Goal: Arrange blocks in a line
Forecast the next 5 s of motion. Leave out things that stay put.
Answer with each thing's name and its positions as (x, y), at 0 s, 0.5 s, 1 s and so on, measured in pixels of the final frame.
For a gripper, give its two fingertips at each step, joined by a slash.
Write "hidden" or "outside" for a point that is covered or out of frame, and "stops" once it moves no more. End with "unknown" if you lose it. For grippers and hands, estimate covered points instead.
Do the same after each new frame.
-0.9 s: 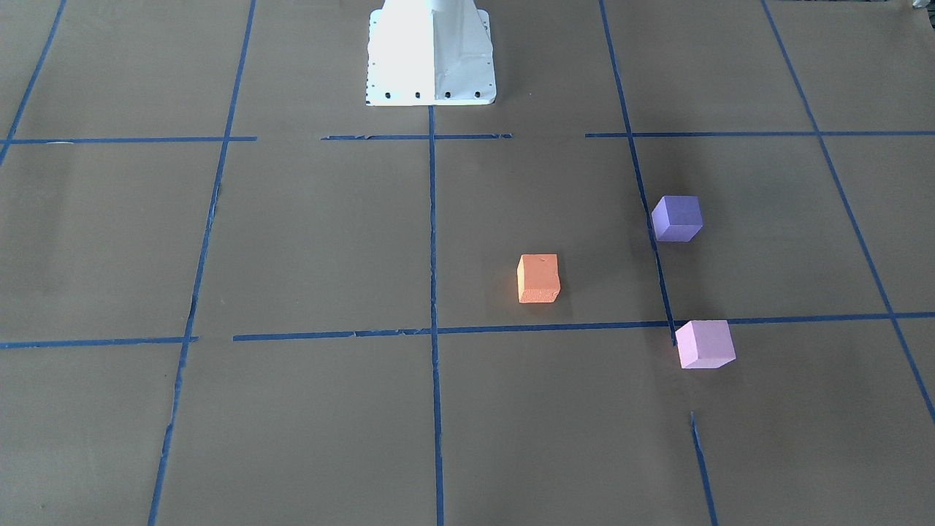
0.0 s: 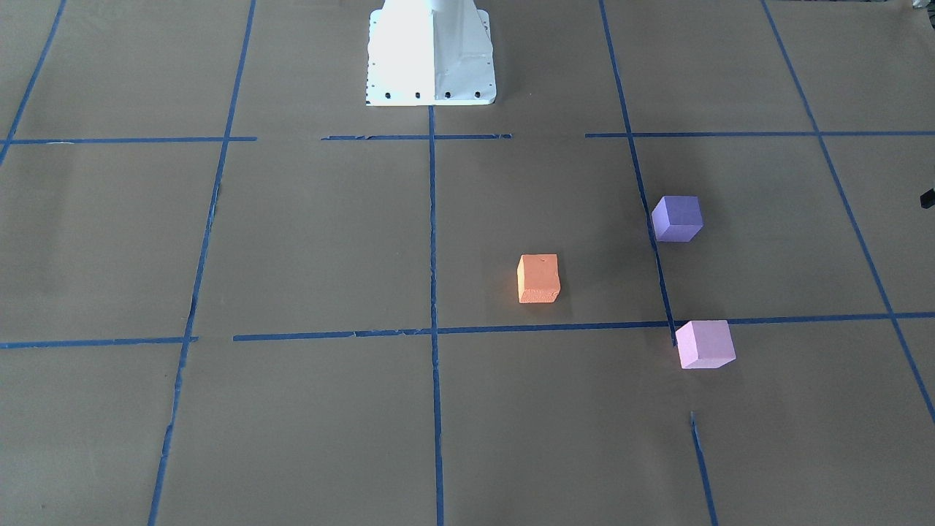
orange block: (538, 278) (538, 278) (538, 278) (538, 278) (538, 278) (538, 278) (542, 277) (593, 278) (674, 282) (684, 279) (691, 278)
robot's left gripper: outside/(923, 207) (871, 253)/(814, 237) (672, 258)/(615, 246) (588, 280)/(532, 276) (572, 286)/(519, 285) (565, 292)/(514, 291) (551, 294)/(517, 293) (595, 296)/(563, 295) (689, 300)/(657, 296) (704, 295)/(673, 292) (718, 293)/(667, 288)

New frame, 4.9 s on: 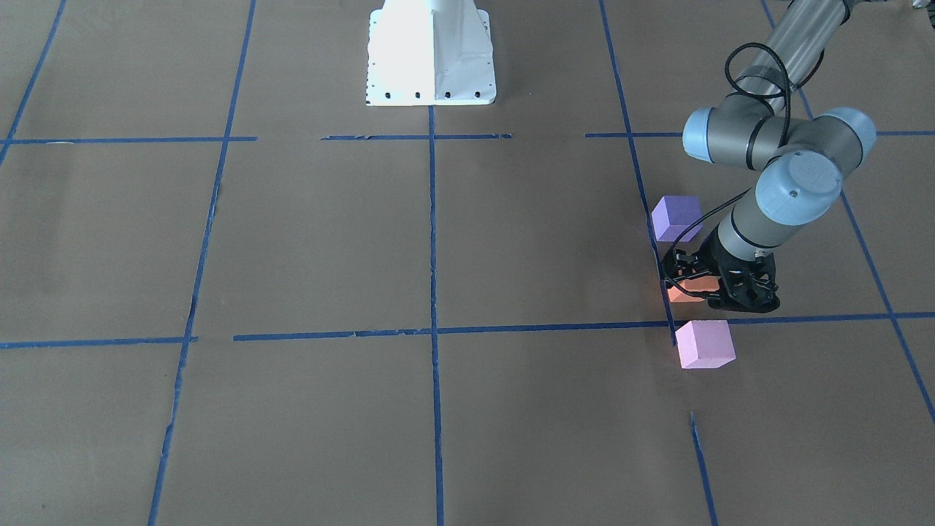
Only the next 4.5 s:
robot's left gripper: (713, 293)/(666, 289) (763, 291)/(707, 287) (934, 277)/(862, 267) outside outside stops

